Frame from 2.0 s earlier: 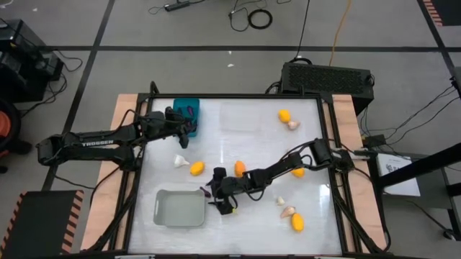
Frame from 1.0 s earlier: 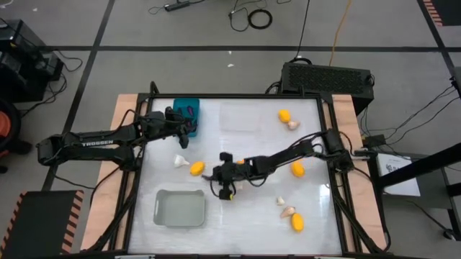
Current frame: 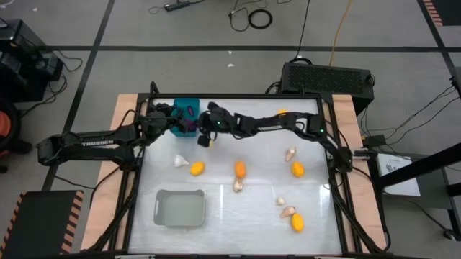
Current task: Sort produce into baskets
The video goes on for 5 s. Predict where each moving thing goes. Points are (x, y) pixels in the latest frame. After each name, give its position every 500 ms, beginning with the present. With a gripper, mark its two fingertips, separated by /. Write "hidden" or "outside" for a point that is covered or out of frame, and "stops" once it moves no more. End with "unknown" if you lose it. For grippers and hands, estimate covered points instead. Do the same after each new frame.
pinkish garlic clove: (290, 154) (290, 154) (290, 154) (290, 154) hidden hidden hidden hidden hidden (251, 109) hidden
robot's right gripper: (193, 123)/(193, 122) (191, 121)/(193, 116) (233, 129)/(234, 121) (264, 139)/(268, 130) (296, 159)/(302, 154) (289, 153)/(298, 145) (287, 153)/(298, 144) (286, 153)/(295, 147) (280, 149)/(284, 146) (246, 114)/(250, 110) (244, 111)/(250, 106)

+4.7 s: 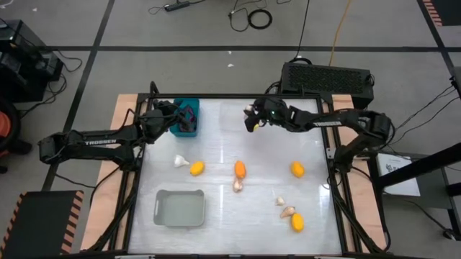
pinkish garlic clove: (251, 109) hidden hidden (249, 122) stops
robot's left gripper: (184, 101)/(190, 105) (184, 101)/(190, 105) (191, 107)/(196, 113) (200, 142)/(200, 149) (193, 159)/(193, 165) (188, 160)/(188, 166) (187, 162)/(187, 166) (192, 153)/(192, 153) (229, 119)/(229, 119) (238, 109)/(238, 109) (238, 103)/(239, 108)
robot's right gripper: (244, 111)/(248, 107) (243, 111)/(250, 105) (240, 141)/(245, 132) (244, 176)/(245, 163) (246, 177)/(247, 165) (244, 177)/(245, 165) (244, 177)/(245, 165) (245, 177)/(246, 165) (250, 177)/(253, 165) (263, 172)/(268, 161) (264, 170)/(268, 159)

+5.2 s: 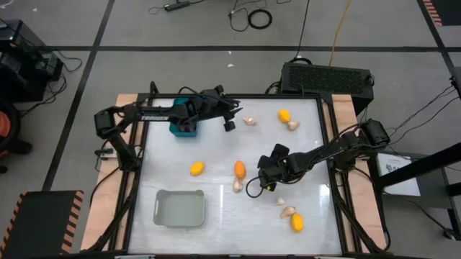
pinkish garlic bulb: (238, 186) (238, 186) (238, 186) (238, 186) hidden hidden hidden hidden hidden (238, 117) (239, 117)
robot's left gripper: (240, 103)/(242, 108) (230, 148)/(230, 154) (232, 173)/(233, 178) (234, 179)/(236, 191) (234, 179)/(241, 190) (235, 177)/(241, 188) (233, 176)/(236, 183) (235, 128)/(239, 135) (233, 104)/(240, 112) (223, 92)/(232, 101) (200, 102)/(209, 112)
robot's right gripper: (264, 171)/(268, 159) (262, 172)/(267, 160) (263, 173)/(267, 161) (263, 173)/(267, 161) (262, 173)/(266, 162) (262, 174)/(266, 163) (262, 174)/(266, 163) (261, 175)/(265, 163) (262, 174)/(266, 162) (272, 166)/(275, 153) (285, 139)/(290, 127)

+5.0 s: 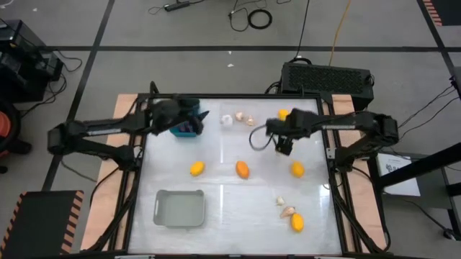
pinkish garlic bulb: hidden hidden hidden hidden hidden (257, 119) (249, 117) hidden (248, 114) stops
robot's left gripper: (200, 102)/(209, 112) (200, 111)/(203, 123) (199, 118)/(205, 129) (198, 122)/(204, 132) (198, 122)/(204, 132) (198, 122)/(204, 132) (198, 122)/(204, 132) (198, 122)/(204, 132) (198, 122)/(204, 132) (198, 122)/(204, 132) (201, 127)/(206, 135)
robot's right gripper: (285, 139)/(290, 127) (285, 131)/(292, 122) (288, 133)/(296, 125) (293, 127)/(297, 123) (286, 126)/(289, 124) (251, 120)/(252, 118) (246, 118)/(248, 115) (249, 118)/(254, 113) (256, 171)/(260, 164) (277, 198)/(283, 192) (278, 201)/(285, 197)

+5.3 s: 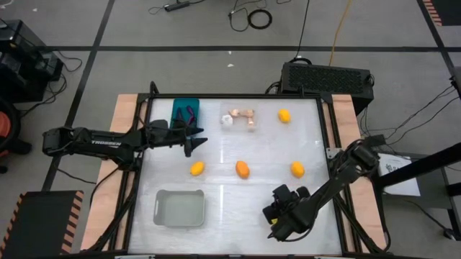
robot's left gripper: (204, 130)/(207, 139) (211, 143)/(211, 155) (209, 141)/(211, 153) (206, 140)/(210, 152) (205, 151)/(206, 163) (196, 173)/(198, 185) (192, 167)/(196, 180) (191, 149)/(198, 160) (198, 147)/(203, 160) (198, 140)/(203, 152) (199, 137)/(204, 148)
robot's right gripper: (277, 201)/(284, 197) (279, 203)/(286, 199) (279, 203)/(285, 199) (279, 200)/(282, 198) (269, 173)/(271, 171) (241, 125)/(243, 123) (241, 118)/(243, 116) (240, 117)/(243, 113) (250, 135)/(253, 131) (265, 195)/(267, 189) (278, 207)/(279, 200)

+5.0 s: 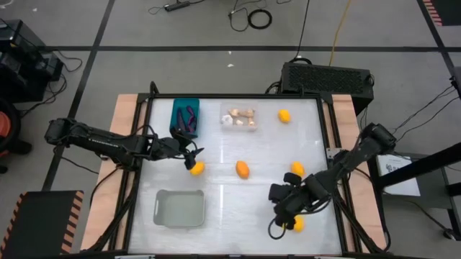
pinkish garlic clove: hidden hidden (287, 212) (287, 212) hidden hidden hidden hidden hidden hidden (236, 117)
robot's right gripper: (278, 207)/(279, 200) (283, 216)/(287, 201) (290, 216)/(293, 199) (290, 214)/(293, 200) (291, 209)/(291, 205) (280, 192)/(280, 189) (244, 151)/(244, 147) (236, 110)/(238, 107) (237, 107)/(239, 104) (238, 109)/(242, 103) (248, 116)/(253, 108)

